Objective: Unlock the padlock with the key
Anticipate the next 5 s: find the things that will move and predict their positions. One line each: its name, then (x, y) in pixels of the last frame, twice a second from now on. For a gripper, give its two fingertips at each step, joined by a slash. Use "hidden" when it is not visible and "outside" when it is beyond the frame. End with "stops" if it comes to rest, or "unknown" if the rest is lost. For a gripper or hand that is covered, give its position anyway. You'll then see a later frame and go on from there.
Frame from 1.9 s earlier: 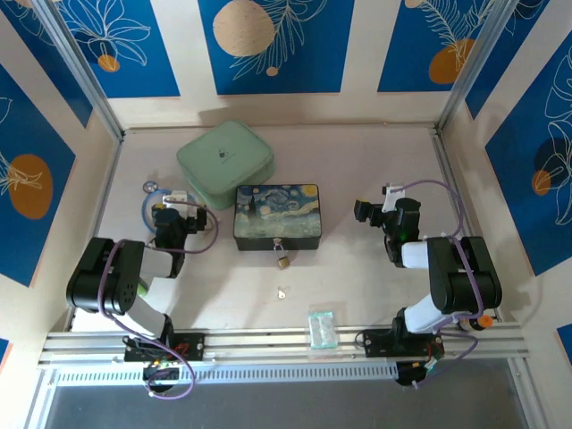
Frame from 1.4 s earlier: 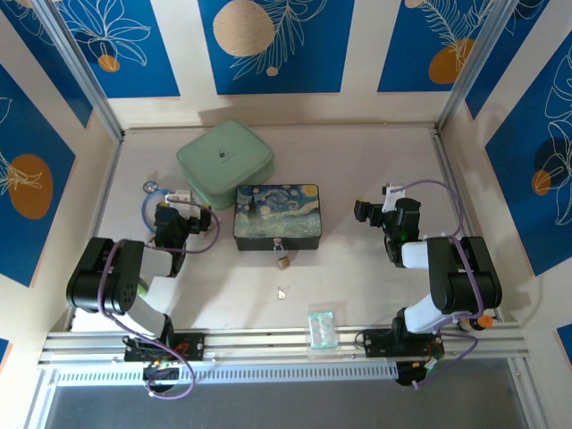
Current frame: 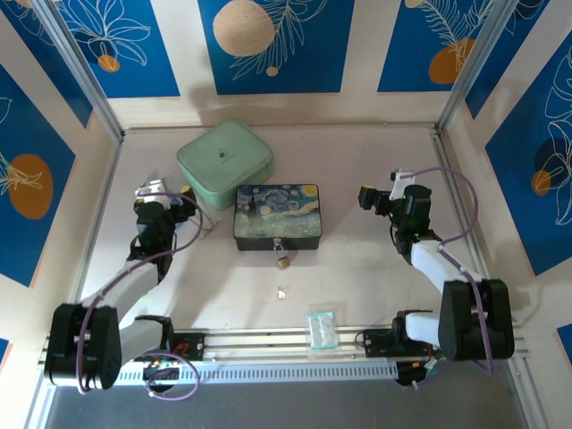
robot's left gripper: (151, 197)/(183, 189) (175, 214)/(197, 197) (208, 250)/(232, 235) (219, 269)/(244, 255) (224, 276)/(250, 262) (223, 275)/(249, 261) (223, 276)/(249, 262) (223, 276)/(249, 261) (222, 275)/(248, 261) (231, 274)/(253, 262) (250, 276)/(265, 268)
robot's right gripper: (367, 188)/(397, 189) (361, 199)/(386, 208) (316, 245)/(343, 246) (290, 276)/(312, 274) (279, 284)/(294, 282) (278, 291)/(293, 289) (283, 295)/(294, 293) (281, 292)/(293, 290) (287, 292)/(292, 291) (287, 291)/(289, 291) (286, 289)/(287, 289)

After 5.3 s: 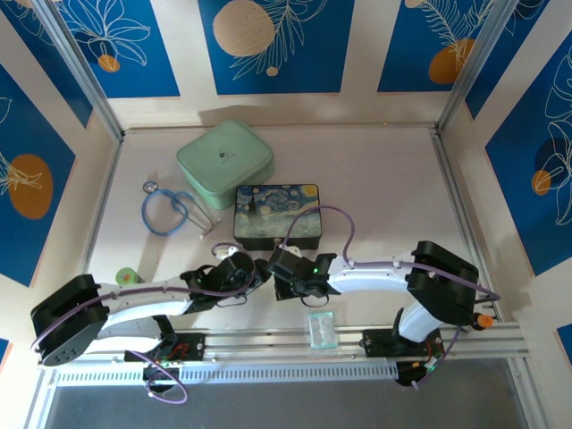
small metal key: hidden hidden hidden hidden hidden hidden (259, 269) (261, 255) (263, 242) (264, 239) (263, 238)
robot's left gripper: (258, 278)/(269, 270) (256, 287)/(267, 267) (263, 281)/(265, 254) (262, 276)/(262, 251) (262, 266)/(259, 248) (257, 265)/(257, 256) (254, 264)/(254, 263) (255, 250)/(255, 249) (258, 231)/(259, 231) (261, 221)/(261, 221) (260, 219)/(260, 219)
robot's right gripper: (284, 286)/(285, 286) (284, 276)/(284, 276) (268, 261)/(269, 261) (263, 264)/(263, 264) (256, 264)/(257, 264) (260, 265)/(260, 265) (263, 265)/(263, 265) (261, 254)/(285, 254) (272, 244)/(281, 243) (266, 241)/(268, 238) (265, 240)/(267, 238)

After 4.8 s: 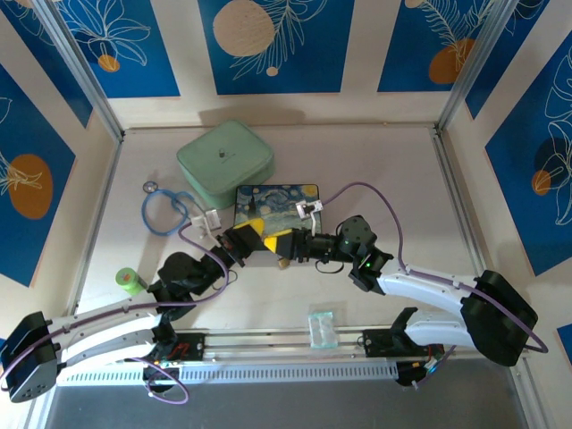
small metal key: (264, 238) (262, 237) (261, 237) (272, 244) (299, 254) (303, 258) (307, 262) (301, 268) stops
robot's left gripper: (260, 220)/(260, 220) (260, 221)/(260, 221) (258, 221)/(259, 221) (242, 227)/(262, 222) (255, 249)/(278, 248) (269, 256)/(285, 254) (277, 258)/(285, 256) (282, 258)/(285, 257) (284, 258)/(286, 257) (287, 256)/(288, 255) (290, 254)/(292, 253)
robot's right gripper: (266, 240)/(267, 238) (264, 240)/(265, 238) (263, 239)/(263, 239) (276, 247)/(276, 247) (304, 256)/(305, 256) (311, 264)/(311, 264) (311, 265)/(311, 265) (304, 270)/(304, 270) (303, 269)/(303, 269) (304, 273)/(304, 274) (302, 269)/(302, 269)

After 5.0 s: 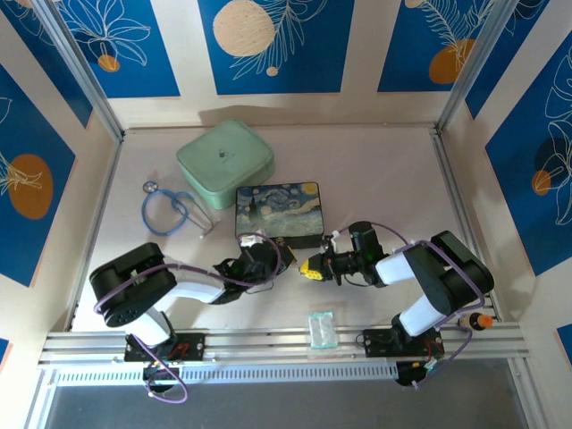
small metal key: (299, 267) (297, 265) (296, 263) (292, 264) (290, 265) (288, 264) (288, 262) (288, 261) (292, 260) (296, 260) (297, 263)
robot's right gripper: (302, 269)/(302, 269) (300, 265)/(300, 265) (300, 263)/(300, 263) (296, 263)/(296, 263) (294, 264)/(294, 264) (291, 264)/(291, 265) (287, 260)/(287, 261) (289, 258)/(289, 262) (297, 260)/(297, 261) (301, 259)/(304, 263) (311, 256)/(331, 273)

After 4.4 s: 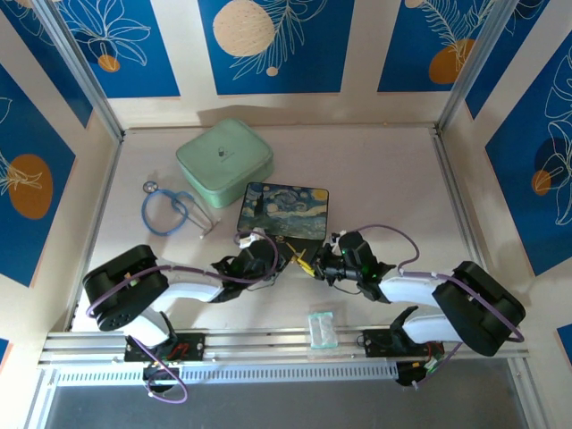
robot's right gripper: (300, 257)/(302, 261) (309, 256)/(324, 271) (314, 254)/(340, 253) (297, 277)/(322, 260) (297, 271)/(307, 263) (298, 271)/(304, 266) (300, 269)/(302, 267) (303, 267)/(306, 266) (304, 267)/(309, 266) (306, 265)/(314, 263) (312, 262)/(324, 261)

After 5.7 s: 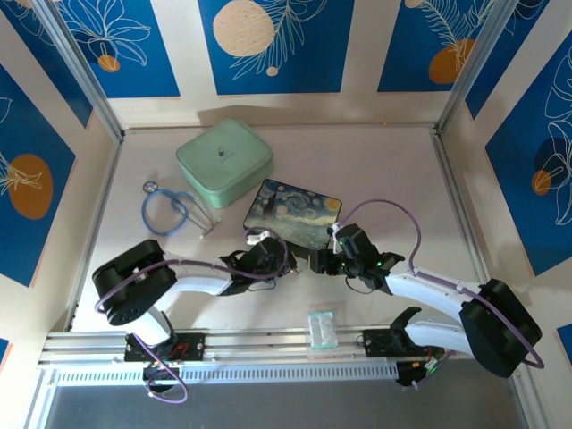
Starry Night tin box: (292, 221) (291, 220) (289, 217) (281, 217) stops
robot's left gripper: (290, 261)/(292, 260) (286, 262)/(290, 261) (275, 262)/(281, 260) (263, 260)/(270, 260) (258, 262)/(267, 263) (260, 262)/(267, 263) (261, 263)/(267, 264) (266, 264)/(273, 265) (270, 266)/(276, 268) stops
robot's right gripper: (314, 259)/(327, 258) (314, 254)/(330, 255) (316, 254)/(332, 256) (317, 255)/(333, 257) (317, 254)/(333, 256) (317, 253)/(333, 255) (306, 259)/(323, 259) (299, 262)/(323, 262) stops

